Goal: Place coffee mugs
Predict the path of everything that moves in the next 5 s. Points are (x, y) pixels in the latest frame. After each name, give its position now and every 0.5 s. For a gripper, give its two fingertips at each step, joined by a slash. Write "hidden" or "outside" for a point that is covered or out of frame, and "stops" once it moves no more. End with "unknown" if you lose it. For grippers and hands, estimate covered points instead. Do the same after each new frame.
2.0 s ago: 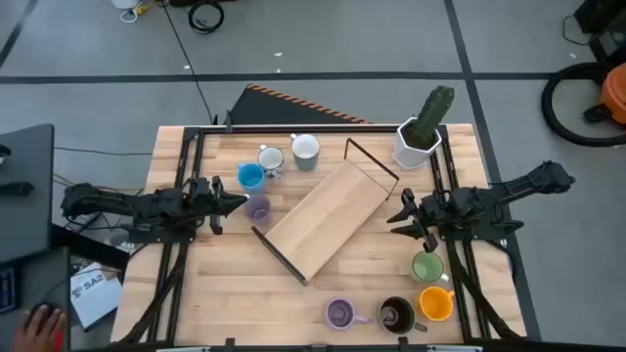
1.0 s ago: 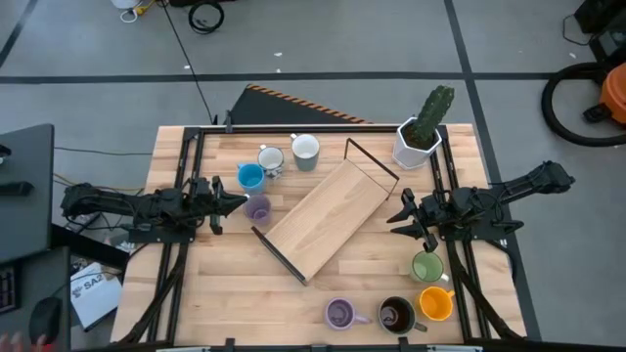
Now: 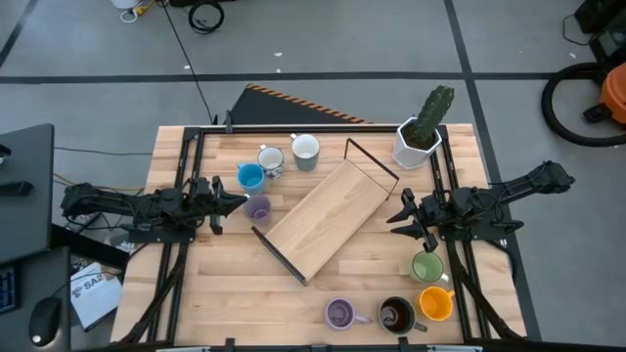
robot's left gripper: (247, 198)/(247, 198) (247, 198)/(247, 198) (241, 192)/(241, 192) (241, 191)/(241, 191) (238, 206)/(238, 206) (238, 199)/(238, 199) (236, 186)/(236, 186) stops
robot's right gripper: (390, 230)/(386, 222) (390, 230)/(386, 222) (391, 220)/(389, 211) (401, 212)/(398, 203) (400, 208)/(396, 199) (381, 203)/(380, 194) (381, 216)/(381, 207) (404, 236)/(404, 227) (416, 257)/(410, 242) (421, 266)/(413, 254) (418, 264)/(412, 257)

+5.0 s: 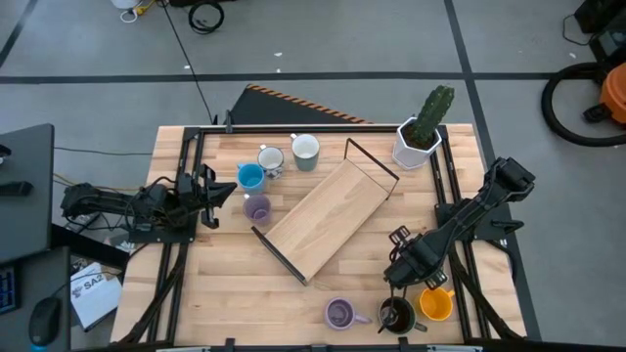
green mug with white handle: hidden hidden (422, 260) (402, 228) (386, 200) (382, 192) stops
robot's right gripper: (418, 264)/(412, 257) (415, 261)/(412, 257) (405, 245)/(404, 243) (386, 213)/(384, 211) (373, 190)/(371, 189) (370, 187)/(369, 185) (371, 181)/(370, 179) (371, 182)/(369, 179) (369, 180)/(366, 177) stops

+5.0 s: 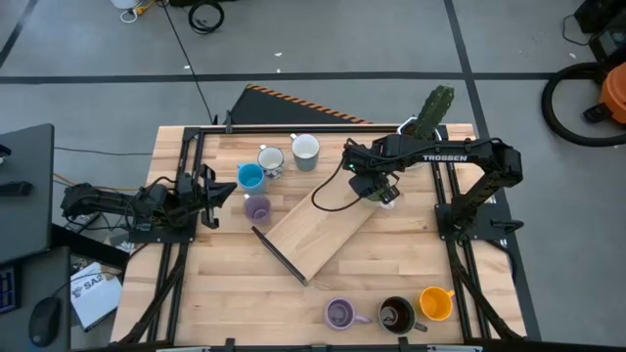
robot's right gripper: (368, 184)/(364, 179) (369, 185)/(365, 180) (369, 184)/(366, 179) (369, 184)/(366, 178) (368, 182)/(363, 174) (360, 177)/(355, 167) (346, 173)/(345, 162) (329, 173)/(328, 163) (312, 171)/(310, 162) (307, 163)/(304, 154) (311, 160)/(308, 152)

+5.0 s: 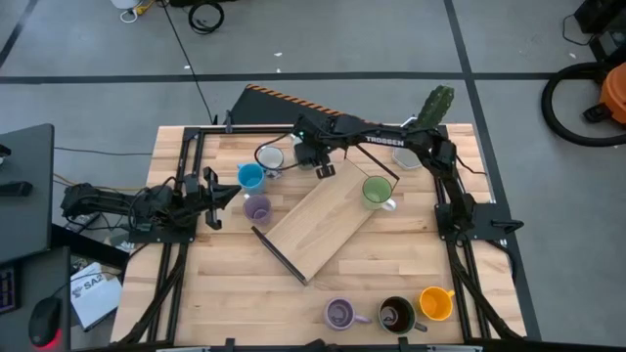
gray mug with white interior: (305, 153) (305, 153) (306, 153) (310, 154) (322, 160) (341, 169) (343, 171) stops
robot's right gripper: (311, 160)/(308, 152) (314, 164)/(311, 157) (313, 164)/(312, 162) (315, 162)/(314, 160) (328, 170)/(327, 169) (348, 178)/(348, 176) (349, 180)/(348, 178) (350, 180)/(349, 178) (352, 180)/(350, 175) (356, 178)/(353, 172) (356, 174)/(353, 168)

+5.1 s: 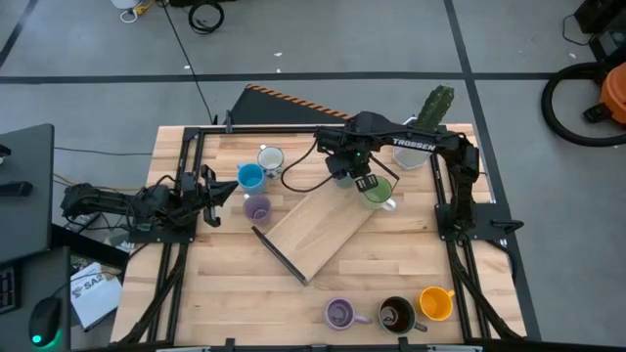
robot's left gripper: (237, 183)/(237, 183) (237, 181)/(237, 181) (237, 182)/(237, 182) (237, 180)/(237, 180) (238, 180)/(239, 185) (242, 183)/(242, 188) (244, 176)/(246, 180) (247, 172)/(251, 175) (250, 171)/(253, 174) (243, 172)/(246, 176) (247, 176)/(250, 181)
robot's right gripper: (355, 173)/(352, 166) (355, 175)/(352, 163) (356, 174)/(351, 161) (333, 169)/(331, 153) (305, 170)/(306, 154) (302, 178)/(303, 162) (299, 181)/(300, 165) (295, 179)/(296, 164) (297, 171)/(297, 157) (291, 175)/(291, 161) (284, 170)/(284, 159)

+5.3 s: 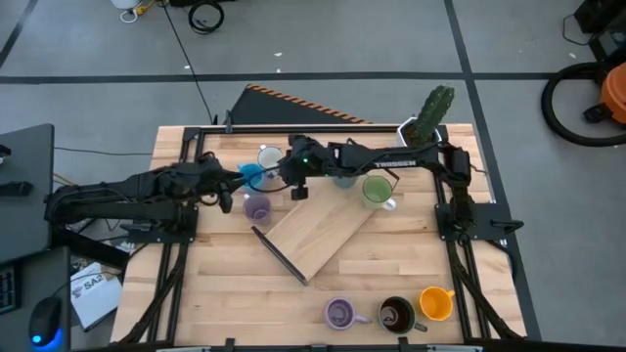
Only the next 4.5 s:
white patterned mug: (271, 162) (271, 162) (271, 162) (273, 162) (277, 160) (285, 165) hidden hidden hidden hidden
robot's right gripper: (278, 173)/(278, 162) (277, 172)/(277, 161) (270, 174)/(269, 164) (279, 174)/(276, 166) (280, 172)/(279, 170) (287, 177)/(286, 176) (315, 195)/(313, 193) (324, 206)/(323, 204) (330, 209)/(329, 207) (334, 203)/(333, 202)

